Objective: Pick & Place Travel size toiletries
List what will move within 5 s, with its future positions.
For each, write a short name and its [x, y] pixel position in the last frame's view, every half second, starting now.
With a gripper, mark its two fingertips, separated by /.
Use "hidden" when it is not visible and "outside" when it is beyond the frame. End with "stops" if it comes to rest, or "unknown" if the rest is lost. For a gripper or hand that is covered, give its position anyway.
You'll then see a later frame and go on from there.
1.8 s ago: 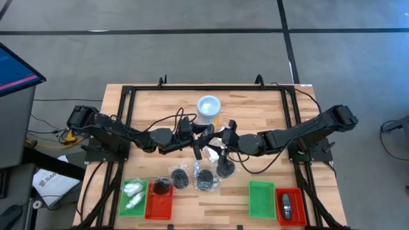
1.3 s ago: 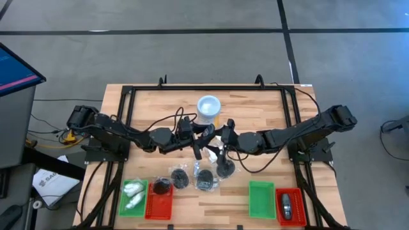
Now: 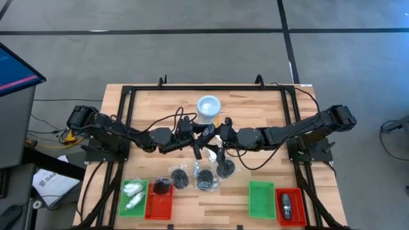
dark gray oval toiletry case: [207, 133] [207, 134] [206, 135] [206, 136] [207, 137] [207, 139] [207, 140] [210, 144] [222, 155] [242, 171] [261, 187]
robot's left gripper: [213, 128]/[216, 135] [213, 128]/[215, 136] [213, 131]/[215, 140] [214, 133]/[215, 142] [214, 132]/[215, 141] [213, 132]/[215, 142] [214, 132]/[215, 143] [202, 128]/[203, 139] [196, 137]/[196, 147] [200, 142]/[200, 152] [201, 144]/[202, 153]
robot's right gripper: [202, 141]/[205, 130] [201, 141]/[205, 129] [200, 142]/[203, 130] [200, 144]/[202, 132] [199, 142]/[202, 130] [200, 142]/[201, 132] [200, 145]/[202, 135] [202, 151]/[203, 141] [220, 165]/[220, 155] [247, 189]/[248, 180] [265, 201]/[266, 192]

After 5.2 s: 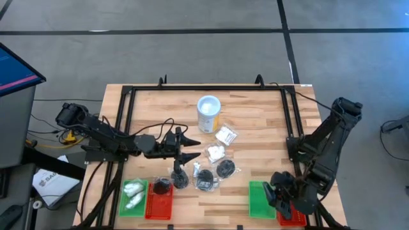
dark gray oval toiletry case: [269, 194] [275, 198] [282, 202] [285, 205] [283, 206] stops
robot's right gripper: [269, 204]/[271, 196] [282, 210]/[285, 203] [290, 214]/[295, 207] [290, 213]/[296, 206] [289, 214]/[296, 204] [290, 212]/[296, 204] [286, 211]/[290, 204] [282, 207]/[284, 202] [267, 195]/[269, 190] [254, 190]/[255, 184] [248, 190]/[249, 184]

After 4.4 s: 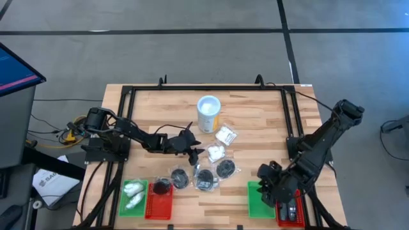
bag of white cotton balls: [216, 153] [216, 153] [216, 153] [215, 151] [210, 151] [203, 161] [190, 176] [173, 194] [160, 200] [149, 203] [140, 198]
robot's left gripper: [201, 143]/[204, 150] [203, 147]/[206, 152] [205, 148]/[207, 151] [206, 150]/[206, 150] [205, 150]/[205, 150] [197, 157]/[197, 157] [187, 174]/[187, 174] [169, 192]/[169, 192] [154, 203]/[154, 203] [141, 206]/[141, 206] [136, 197]/[136, 197]
robot's right gripper: [256, 190]/[258, 185] [248, 190]/[249, 184] [248, 191]/[249, 185] [248, 189]/[248, 184] [246, 187]/[247, 182] stops

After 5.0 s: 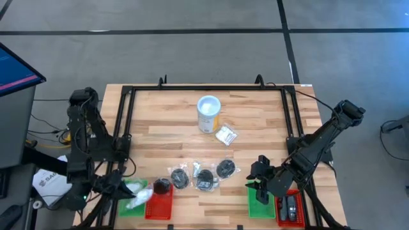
bag of white cotton balls: [140, 198] [135, 192] stops
robot's left gripper: [136, 197]/[136, 197] [130, 190]/[130, 190] [125, 189]/[125, 189] [126, 193]/[126, 193] [127, 193]/[127, 194] [129, 187]/[129, 192] [139, 172]/[140, 178] [154, 164]/[155, 170] [176, 168]/[176, 174] [193, 171]/[193, 177] [197, 171]/[197, 177]

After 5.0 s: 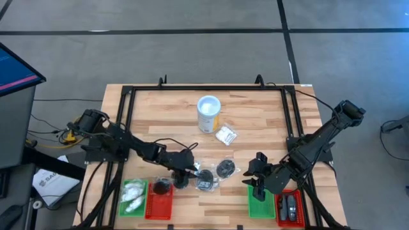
bagged round black compact: [204, 180] [204, 180] [206, 180] [206, 181] [206, 182] [206, 182] [206, 182] [204, 183] [207, 182] [202, 179] [191, 182]
robot's left gripper: [197, 171]/[197, 177] [199, 172]/[199, 178] [201, 172]/[201, 178] [202, 170]/[203, 176] [203, 166]/[203, 172] [202, 169]/[202, 175] [200, 171]/[200, 176] [199, 176]/[199, 177] [200, 175]/[200, 175] [197, 176]/[197, 176] [186, 184]/[186, 184]

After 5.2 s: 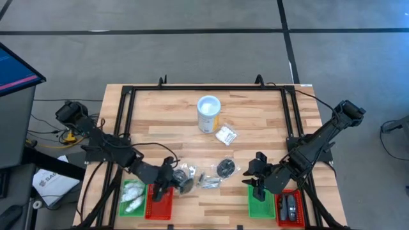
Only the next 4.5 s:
bagged round black compact: [186, 186] [173, 190] [163, 192] [161, 191] [161, 191] [161, 193] stops
robot's left gripper: [180, 186]/[180, 186] [167, 190]/[167, 190] [154, 193]/[154, 193] [155, 192]/[155, 192] [156, 191]/[156, 191] [157, 185]/[157, 191] [162, 175]/[163, 180] [167, 170]/[168, 176] stops
robot's right gripper: [242, 181]/[243, 175] [242, 181]/[243, 175] [242, 181]/[242, 175] [241, 181]/[242, 175] [241, 181]/[242, 175] [241, 179]/[242, 173] [233, 167]/[235, 162] [234, 159]/[237, 155] [232, 155]/[235, 151] [229, 158]/[232, 154]

